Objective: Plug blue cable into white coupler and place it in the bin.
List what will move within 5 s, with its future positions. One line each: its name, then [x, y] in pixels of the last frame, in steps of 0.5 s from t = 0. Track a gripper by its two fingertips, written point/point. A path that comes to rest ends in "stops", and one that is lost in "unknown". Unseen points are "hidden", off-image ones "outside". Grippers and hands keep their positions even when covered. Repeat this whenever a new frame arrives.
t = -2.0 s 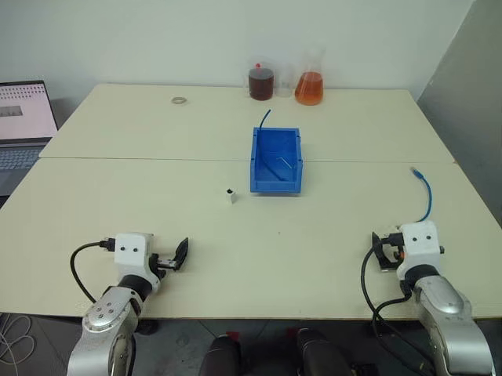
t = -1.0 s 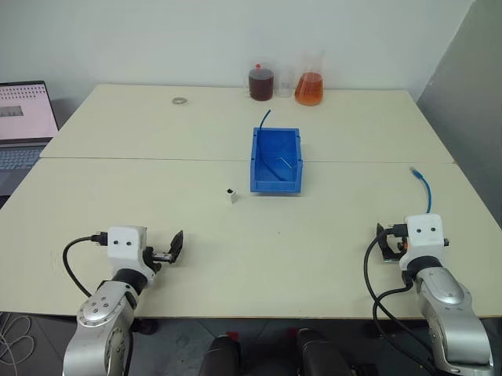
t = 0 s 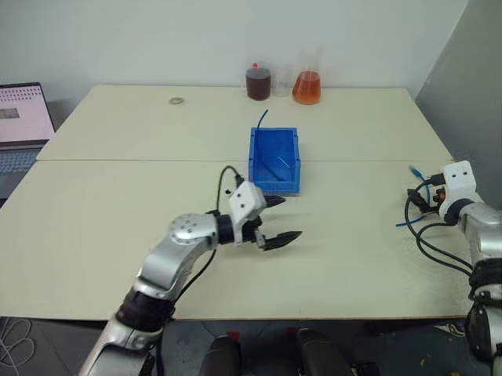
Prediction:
blue ethernet cable: [424, 199] [406, 209] [385, 223] [363, 236] [309, 247] [288, 254] [290, 254] [292, 254] [294, 256] [309, 228] [345, 139]
left gripper: [286, 200]/[303, 232] [272, 206]/[290, 235] [244, 214]/[266, 240] [216, 222]/[242, 244] [190, 254]/[223, 267] [193, 260]/[221, 274] [218, 240]/[232, 266] [239, 230]/[241, 259] [243, 242]/[245, 257] [256, 223]/[258, 230] [284, 160]/[289, 165]
right gripper: [408, 190]/[441, 182] [387, 200]/[410, 191] [366, 211]/[378, 204] [344, 222]/[346, 217] [291, 235]/[292, 230] [276, 243]/[279, 229] [292, 241]/[300, 219] [302, 240]/[313, 213] [301, 241]/[314, 215] [296, 233]/[308, 209] [285, 211]/[294, 193]

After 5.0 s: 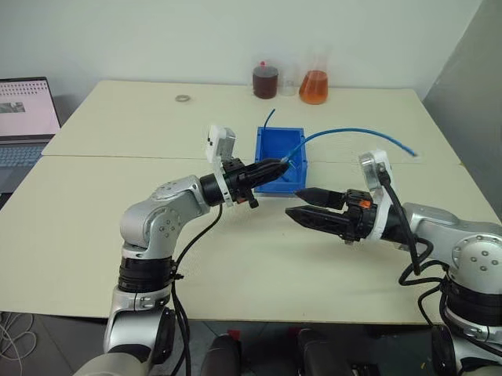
blue ethernet cable: [345, 139] [376, 133] [381, 130] [380, 148] [380, 158] [379, 160] [384, 163] [383, 162] [384, 162] [373, 168] [354, 178]
small white coupler: hidden hidden hidden hidden hidden hidden [236, 196] [236, 196] [236, 196] [244, 207] [257, 229]
left gripper: [284, 160]/[289, 165] [289, 183]/[294, 187] [293, 184]/[299, 189] [295, 184]/[300, 189] [295, 185]/[301, 190] [273, 190]/[283, 200] [214, 212]/[238, 229] [223, 195]/[242, 212] [231, 189]/[246, 203] [242, 203]/[252, 214] [256, 226]/[263, 237]
right gripper: [285, 211]/[294, 193] [291, 185]/[298, 174] [289, 182]/[291, 172] [293, 176]/[295, 171] [296, 174]/[298, 171] [297, 177]/[298, 173] [303, 179]/[305, 175] [302, 178]/[304, 174] [304, 177]/[305, 174] [294, 189]/[296, 184] [278, 206]/[279, 200]

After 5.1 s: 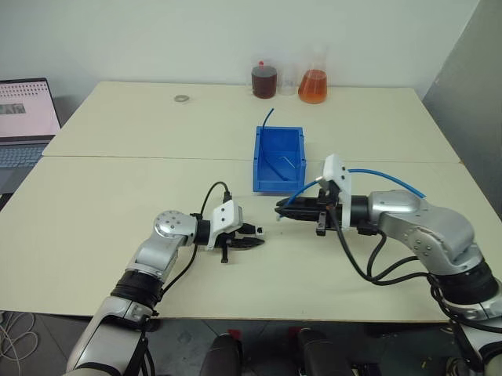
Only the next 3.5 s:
blue ethernet cable: [350, 180] [335, 191] [327, 199] [318, 205] [314, 207] [314, 208] [324, 186] [318, 123]
small white coupler: [260, 233] [264, 239] [266, 241] [268, 243] [267, 243] [267, 243] [268, 222] [258, 154]
left gripper: [259, 230]/[265, 241] [263, 235]/[269, 247] [265, 237]/[272, 248] [266, 238]/[273, 250] [265, 238]/[272, 250] [261, 234]/[269, 248] [241, 203]/[255, 229] [209, 161]/[239, 174]
right gripper: [275, 210]/[276, 204] [268, 221]/[269, 214] [266, 230]/[267, 223] [264, 237]/[264, 230] [261, 237]/[261, 230] [261, 236]/[261, 229] [267, 209]/[268, 202] [263, 142]/[262, 136]

